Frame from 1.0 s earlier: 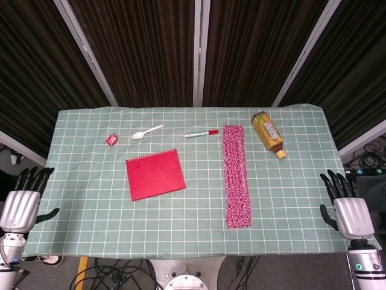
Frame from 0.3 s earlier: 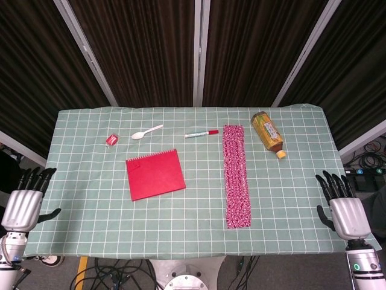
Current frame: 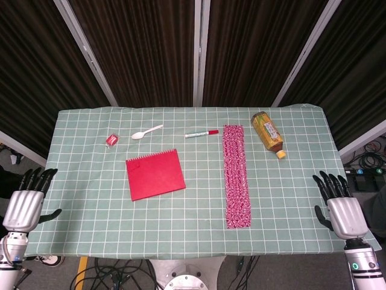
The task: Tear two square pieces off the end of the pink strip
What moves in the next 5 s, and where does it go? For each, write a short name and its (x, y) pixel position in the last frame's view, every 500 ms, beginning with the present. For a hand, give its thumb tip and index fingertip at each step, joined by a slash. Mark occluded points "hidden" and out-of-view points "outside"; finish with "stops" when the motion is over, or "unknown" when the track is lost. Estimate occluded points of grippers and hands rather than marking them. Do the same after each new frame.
pink patterned card: (239, 219) (239, 219) (239, 219) (239, 219) (239, 219) (238, 220) (234, 220) (228, 221) (219, 222) (210, 219) (204, 216)
pink patterned card: (238, 218) (238, 218) (238, 218) (238, 218) (238, 218) (237, 218) (234, 218) (231, 219) stops
left robot hand: (61, 210)/(57, 169) (61, 211)/(57, 170) (58, 211)/(54, 171) (55, 211)/(49, 170) (54, 210)/(48, 170) (53, 210)/(47, 170) (52, 210)/(46, 170) (51, 210)/(44, 170) (48, 210)/(40, 170) (44, 210)/(36, 169) (42, 210)/(32, 169)
right robot hand: (316, 205)/(313, 176) (300, 214)/(288, 186) (281, 226)/(264, 202) (269, 235)/(254, 215) (263, 237)/(247, 218) (259, 237)/(243, 218) (254, 237)/(238, 219) (249, 238)/(232, 220) (240, 238)/(224, 220) (231, 233)/(215, 217) (226, 230)/(211, 213)

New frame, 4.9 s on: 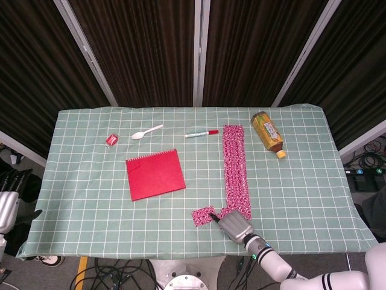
pink patterned card: (228, 219) (228, 219) (229, 219) (232, 218) (243, 217) (257, 217) (269, 216) (271, 216) (272, 216) (277, 217) (287, 217)
left robot hand: (42, 210)/(32, 169) (42, 210)/(34, 169) (46, 210)/(38, 170) (45, 211)/(38, 170) (47, 211)/(39, 170) (48, 211)/(41, 171) (50, 211)/(44, 170) (52, 210)/(47, 170) stops
right robot hand: (224, 230)/(209, 214) (232, 230)/(216, 213) (244, 234)/(229, 217) (247, 234)/(231, 217) (257, 234)/(242, 216) (271, 235)/(255, 215) (286, 236)/(272, 214) (291, 234)/(277, 212) (283, 235)/(268, 215) (288, 237)/(275, 216) (298, 238)/(286, 217)

